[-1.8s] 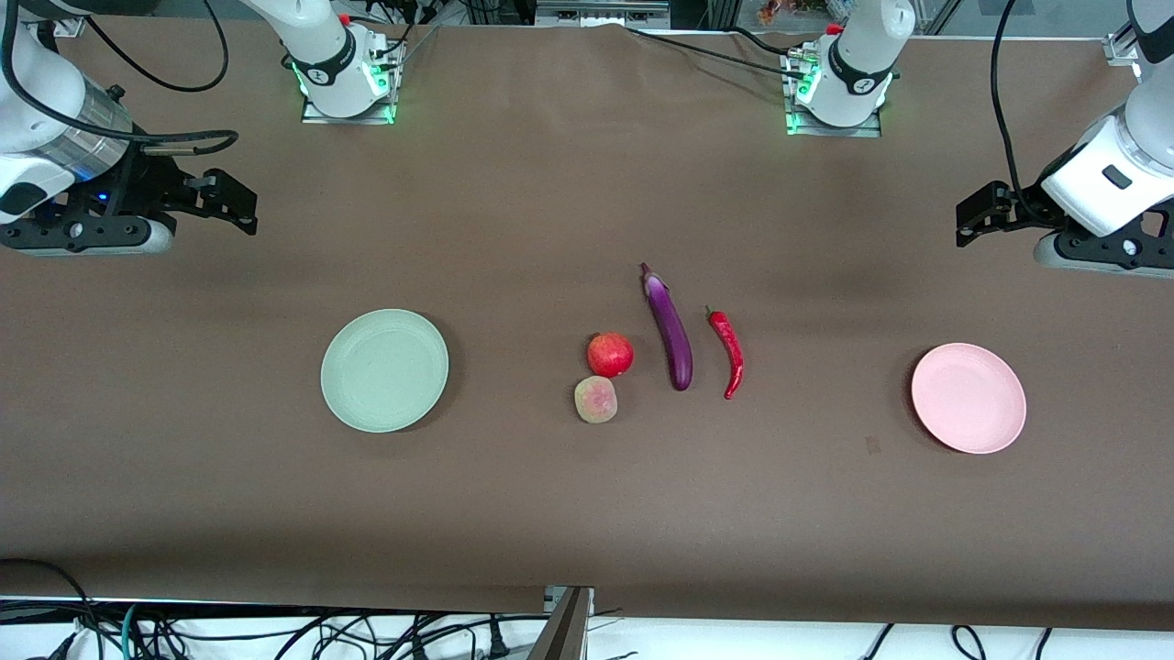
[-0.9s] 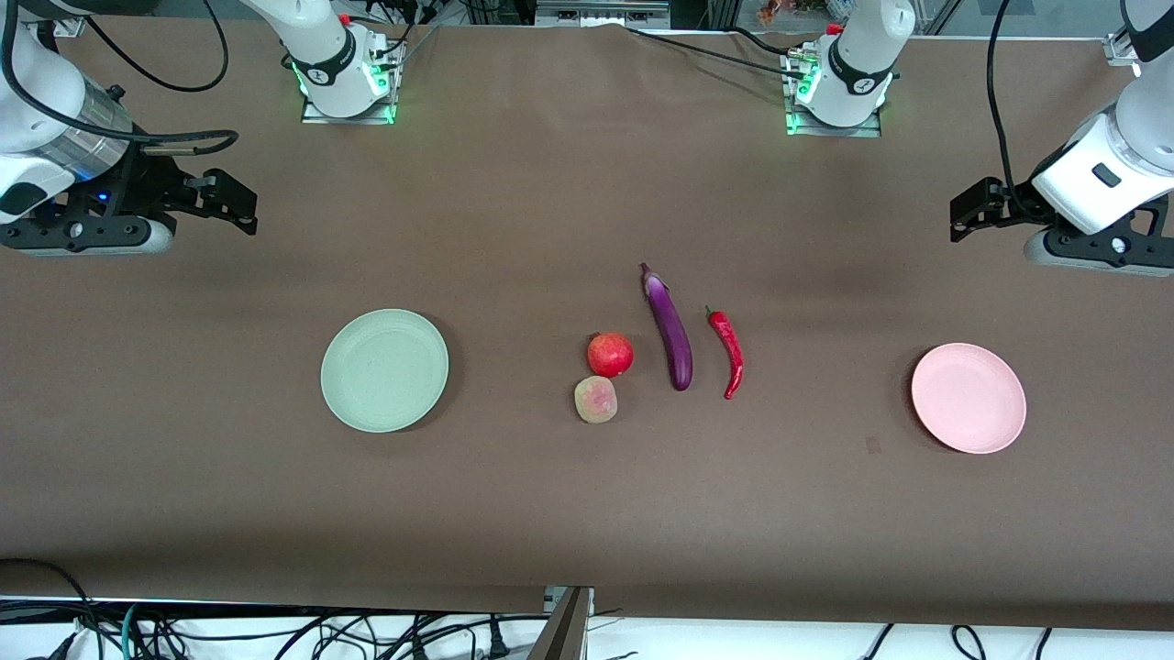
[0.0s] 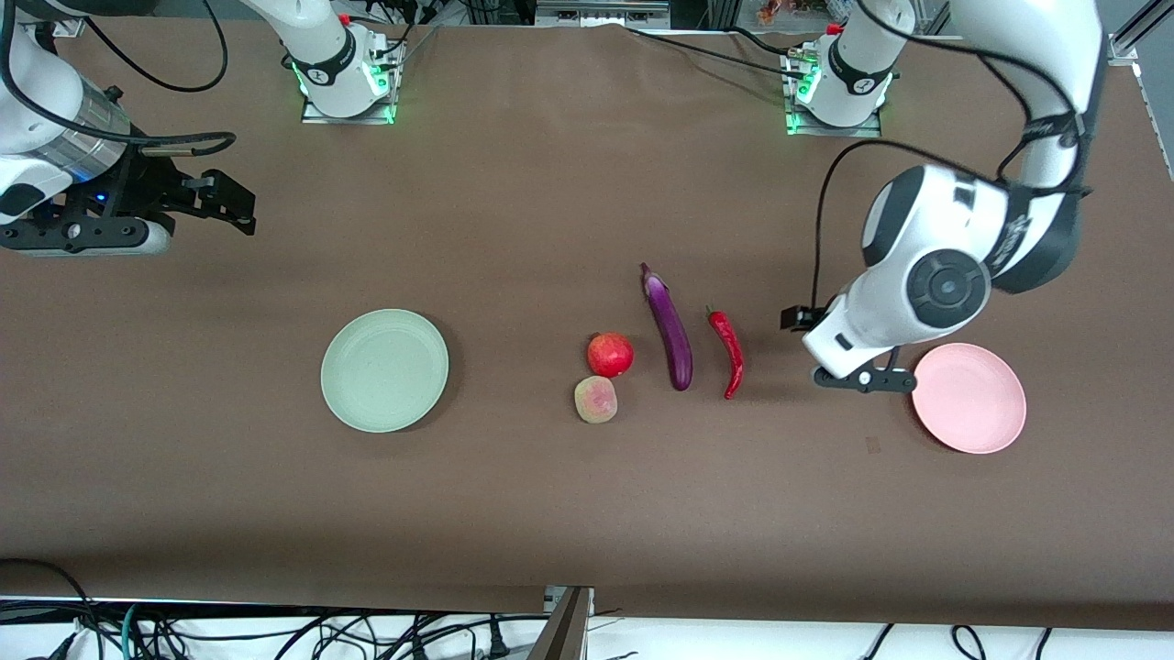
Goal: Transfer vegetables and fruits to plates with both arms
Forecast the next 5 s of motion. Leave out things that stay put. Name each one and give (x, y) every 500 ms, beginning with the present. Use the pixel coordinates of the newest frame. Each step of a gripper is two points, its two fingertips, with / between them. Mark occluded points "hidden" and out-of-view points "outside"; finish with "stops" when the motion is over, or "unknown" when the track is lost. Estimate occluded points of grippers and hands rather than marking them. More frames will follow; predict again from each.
red chili pepper: (730, 352) (730, 352) (732, 353) (739, 355) (794, 363) (920, 382) (987, 399) (962, 397) stops
red pomegranate: (609, 354) (609, 354) (609, 354) (609, 354) (609, 354) (609, 354) (609, 354) (609, 354) (608, 358) (578, 355) (460, 380)
robot's left gripper: (797, 323)/(855, 327) (744, 359)/(795, 354) (708, 333)/(754, 328) (722, 334)/(739, 332) (765, 340)/(777, 338) (941, 353)/(955, 355) (998, 384)/(1010, 389) (978, 396)/(1010, 411) (1002, 418)/(1064, 443) (945, 380)/(1002, 409) (821, 312)/(878, 331)
robot's right gripper: (176, 231)/(250, 229) (175, 232)/(249, 231) (203, 263)/(272, 263) (250, 283)/(315, 280) (371, 303)/(430, 300) (532, 308)/(585, 313) (581, 320)/(630, 321) (579, 339)/(628, 337) (585, 346)/(628, 344) (560, 346)/(601, 346) (432, 375)/(476, 368)

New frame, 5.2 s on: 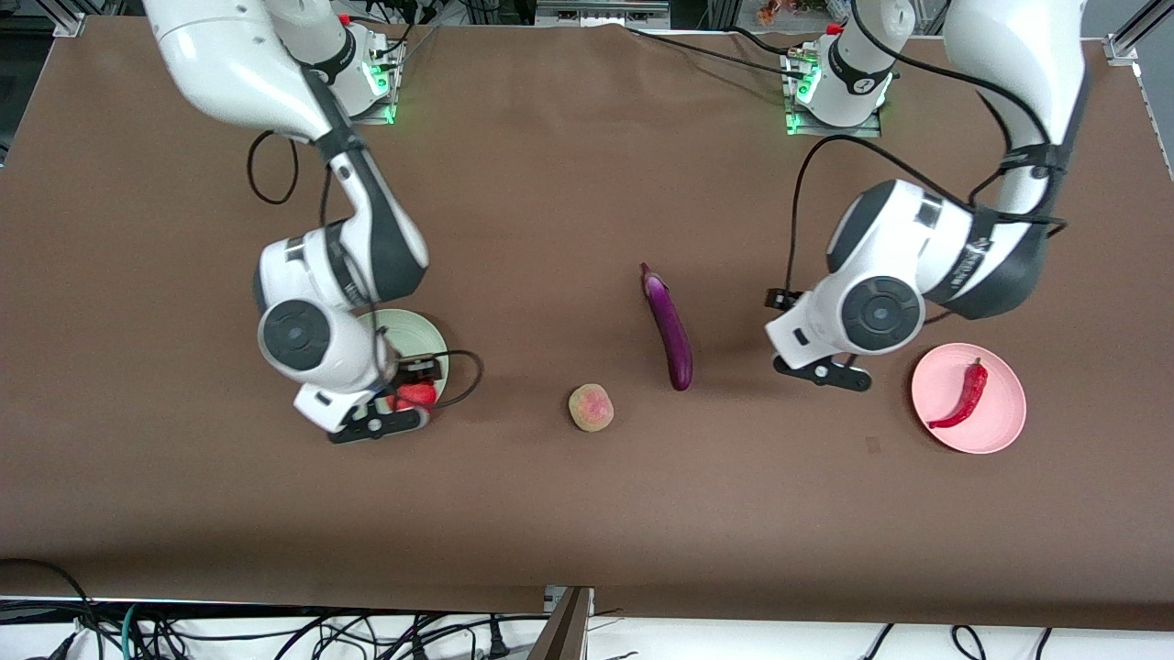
red pomegranate: (415, 391) (389, 398) (384, 401) (380, 401) (380, 401) (380, 401) (380, 401) (380, 401) hidden hidden (380, 401)
purple eggplant: (670, 328) (670, 328) (670, 328) (670, 328) (683, 319) (735, 285) (863, 289) (968, 305) (985, 335) (976, 353) (969, 369)
pale pink peach: (591, 407) (591, 407) (591, 407) (591, 407) (591, 407) (591, 407) (585, 409) (556, 420) (458, 409) (435, 378) (415, 350)
robot's left gripper: (787, 302)/(845, 315) (712, 334)/(762, 326) (677, 351)/(722, 340) (667, 349)/(705, 341) (676, 348)/(693, 345) (733, 319)/(751, 317) (856, 324)/(876, 329) (941, 339)/(959, 350) (965, 362)/(982, 374) (958, 394)/(974, 406) (957, 381)/(987, 404)
robot's right gripper: (388, 387)/(431, 379) (361, 392)/(403, 384) (370, 387)/(422, 385) (491, 377)/(542, 386) (540, 399)/(588, 409) (565, 393)/(611, 404) (570, 397)/(610, 405) (532, 409)/(571, 415) (423, 401)/(463, 399) (395, 346)/(435, 343) (363, 354)/(413, 350)

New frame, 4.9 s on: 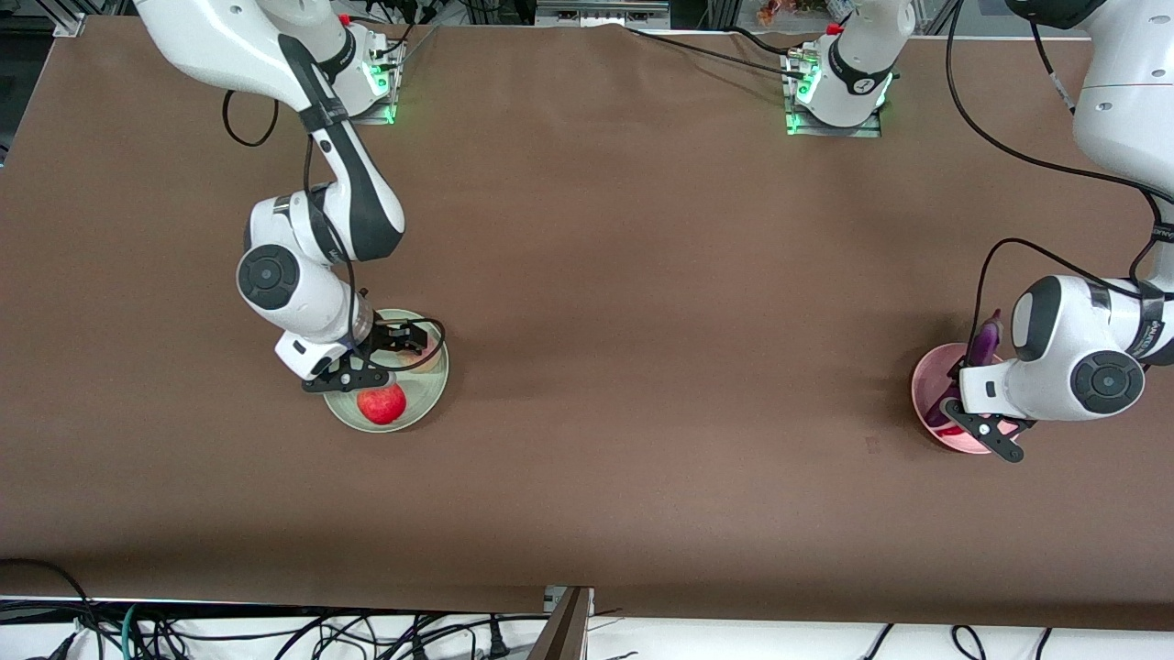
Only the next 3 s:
robot's left gripper: (958, 383)/(983, 403) (958, 380)/(1004, 415) (978, 347)/(1040, 380) (1028, 271)/(1104, 298) (1012, 274)/(1092, 291) (1005, 242)/(1082, 247) (985, 222)/(1060, 229)
robot's right gripper: (366, 355)/(416, 350) (307, 315)/(366, 310) (225, 237)/(293, 230) (207, 244)/(276, 237) (193, 241)/(262, 235) (190, 238)/(259, 232) (179, 233)/(249, 227)

